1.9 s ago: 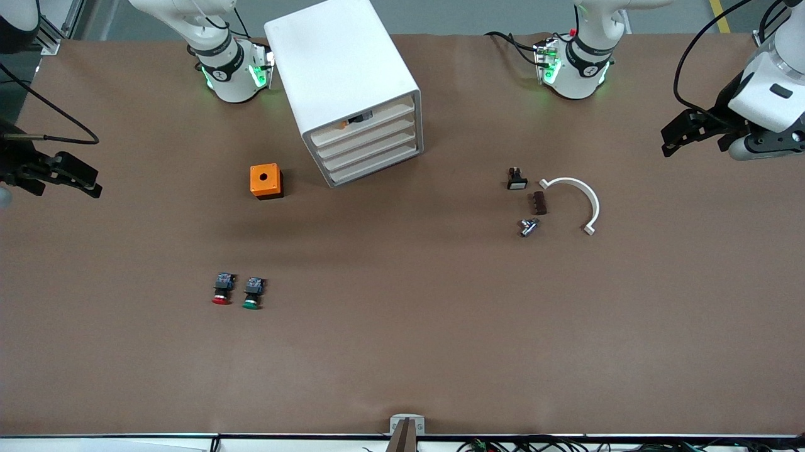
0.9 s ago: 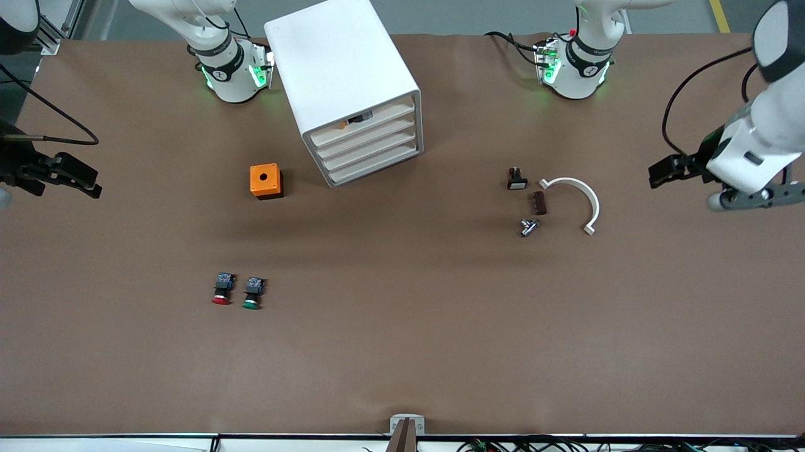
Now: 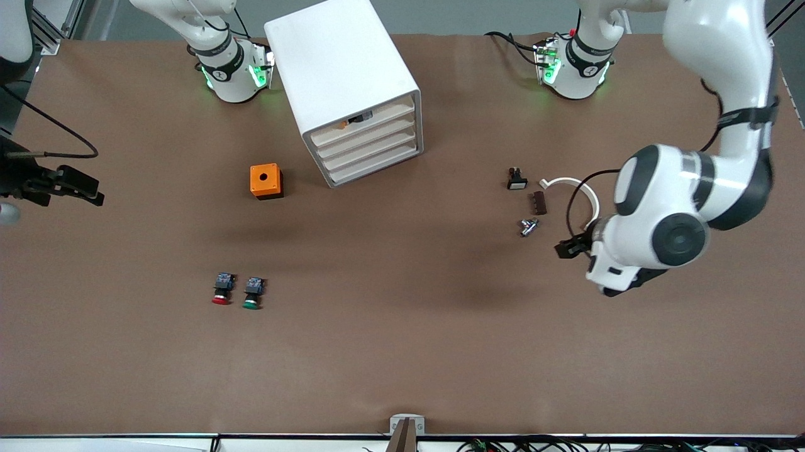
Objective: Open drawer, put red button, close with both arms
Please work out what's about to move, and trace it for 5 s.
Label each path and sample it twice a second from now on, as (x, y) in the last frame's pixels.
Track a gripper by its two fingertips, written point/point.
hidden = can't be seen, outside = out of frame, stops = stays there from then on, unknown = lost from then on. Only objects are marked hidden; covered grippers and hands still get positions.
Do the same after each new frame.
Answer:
red push button: (223, 289) (223, 289) (223, 289) (223, 289) (223, 289) (221, 288) (218, 286) (215, 283) (241, 268) (280, 248) (331, 215)
white drawer: (355, 113) (355, 113) (355, 113) (355, 113) (355, 113) (355, 113) (355, 113) (355, 113) (370, 140) (379, 161) (379, 161)
robot's left gripper: (561, 243)/(597, 225) (486, 249)/(512, 225) (441, 233)/(451, 200) (415, 210)/(413, 178) (398, 178)/(391, 151) (384, 156)/(379, 138) (373, 143)/(369, 130) (368, 133)/(367, 129) (384, 159)/(383, 155) (397, 190)/(396, 184) (425, 231)/(423, 204)
robot's right gripper: (52, 202)/(101, 202) (94, 234)/(137, 233) (147, 270)/(184, 270) (192, 286)/(225, 289) (204, 283)/(234, 287) (216, 282)/(230, 283) (215, 281)/(228, 283) (211, 276)/(225, 277) (232, 262)/(247, 267) (282, 234)/(295, 243) (344, 194)/(353, 207)

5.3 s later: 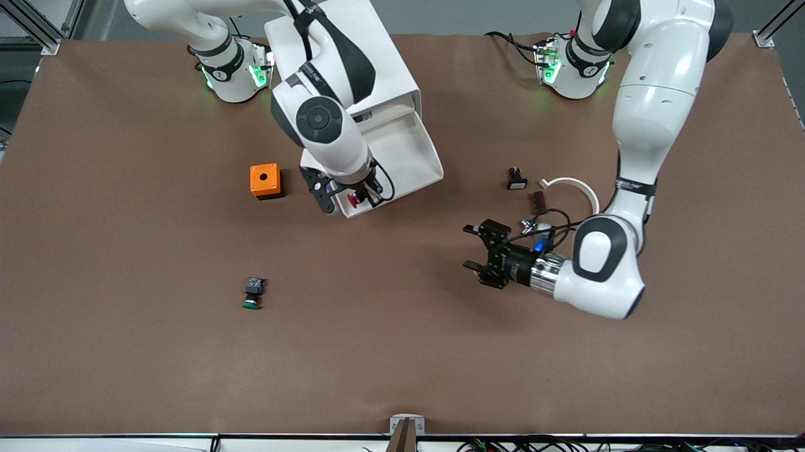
red push button: (364, 193) (380, 189) (381, 188) (381, 188) (379, 186) (378, 184) hidden hidden (357, 139) stops
white drawer: (379, 162) (379, 162) (379, 162) (378, 162) (377, 159) (375, 156) (360, 127) (355, 113) stops
robot's left gripper: (465, 261)/(465, 229) (504, 269)/(505, 235) (510, 271)/(521, 235) (475, 261)/(495, 230) (425, 239)/(450, 214) (384, 208)/(413, 190) (362, 177)/(392, 162) (352, 160)/(382, 146) (371, 191)/(401, 175) (452, 258)/(484, 236) (539, 268)/(575, 243)
robot's right gripper: (368, 184)/(376, 197) (382, 177)/(391, 195) (333, 195)/(352, 225) (231, 226)/(259, 250) (115, 217)/(153, 225) (66, 180)/(111, 181) (51, 181)/(100, 181) (45, 185)/(97, 188) (53, 184)/(104, 186) stops

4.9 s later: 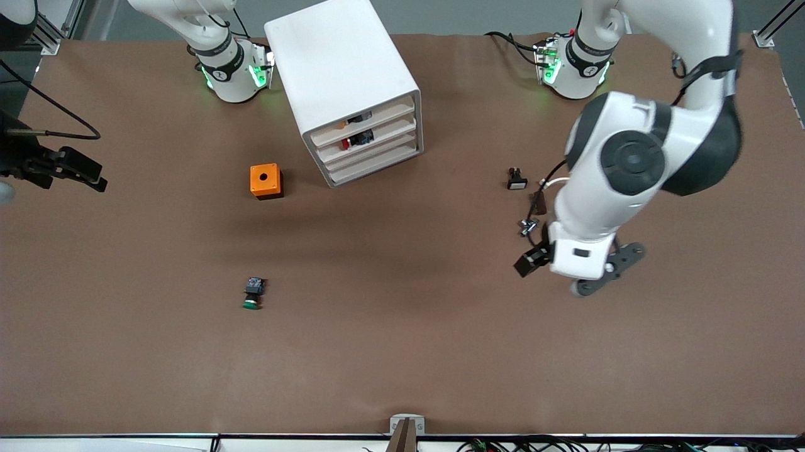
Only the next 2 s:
robot's left gripper: (527, 270)/(562, 245) (629, 230)/(673, 209) (671, 191)/(720, 177) (680, 154)/(730, 143) (672, 147)/(722, 136)

